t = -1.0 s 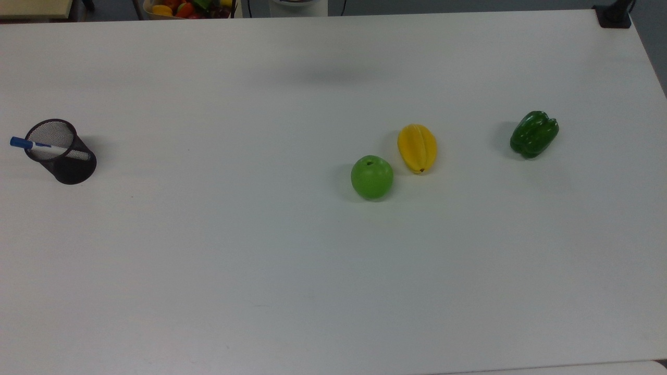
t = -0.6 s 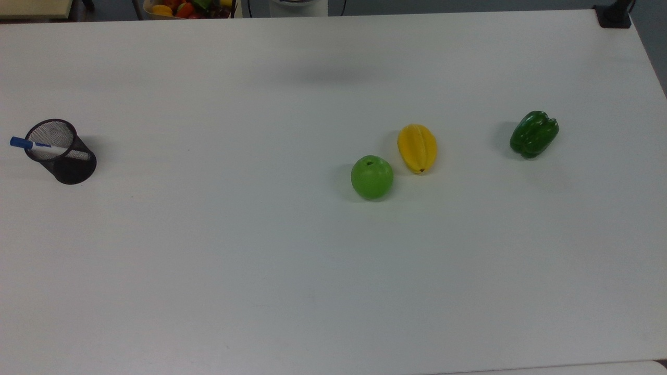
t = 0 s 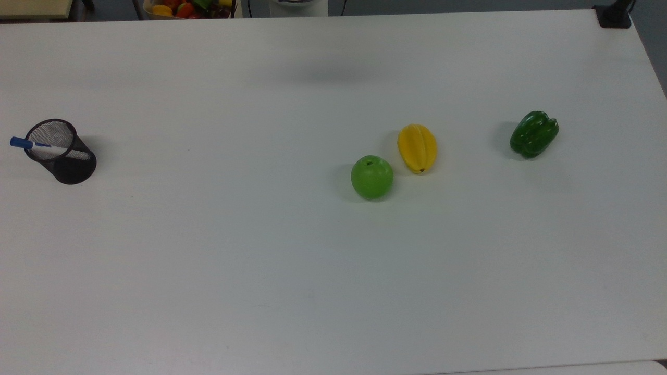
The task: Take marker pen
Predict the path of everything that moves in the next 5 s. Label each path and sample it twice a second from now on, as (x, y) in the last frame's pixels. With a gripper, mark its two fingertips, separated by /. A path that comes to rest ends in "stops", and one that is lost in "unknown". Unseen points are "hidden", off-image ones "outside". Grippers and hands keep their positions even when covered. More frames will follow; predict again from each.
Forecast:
blue and white marker pen: (50, 149) (50, 149) (50, 149) (50, 149) (50, 149) (50, 149) (50, 149) (50, 150) (49, 148) (44, 147) (18, 122)
gripper: (220, 1)/outside outside/(225, 7) (82, 7)/(121, 37) (38, 61)/(55, 95) (25, 98)/(34, 123) (21, 112)/(28, 137) (21, 129)/(28, 151) (22, 138)/(27, 153) (23, 143)/(25, 150) (19, 142)/(21, 149) outside

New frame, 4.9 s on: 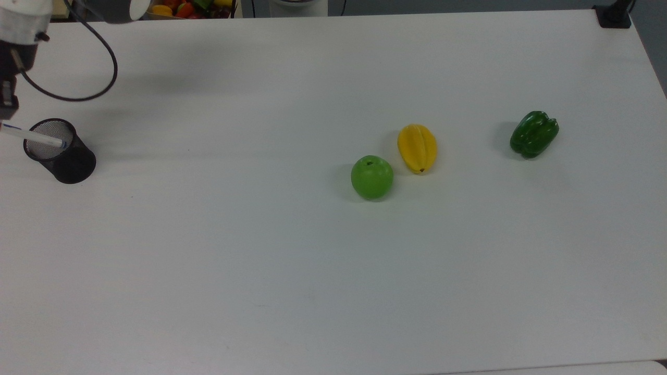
blue and white marker pen: (20, 132) (14, 93) (102, 69) (219, 48) (262, 53) (281, 75) (285, 115) (285, 131) (286, 137) (290, 137) (296, 135)
gripper: outside outside (48, 48)/(52, 54) (203, 57)/(212, 61) (268, 56)/(278, 56) (281, 97)/(290, 95) (285, 137)/(293, 135) (286, 159)/(294, 157) (283, 160)/(297, 158) (267, 158)/(310, 154) (252, 108)/(302, 111)

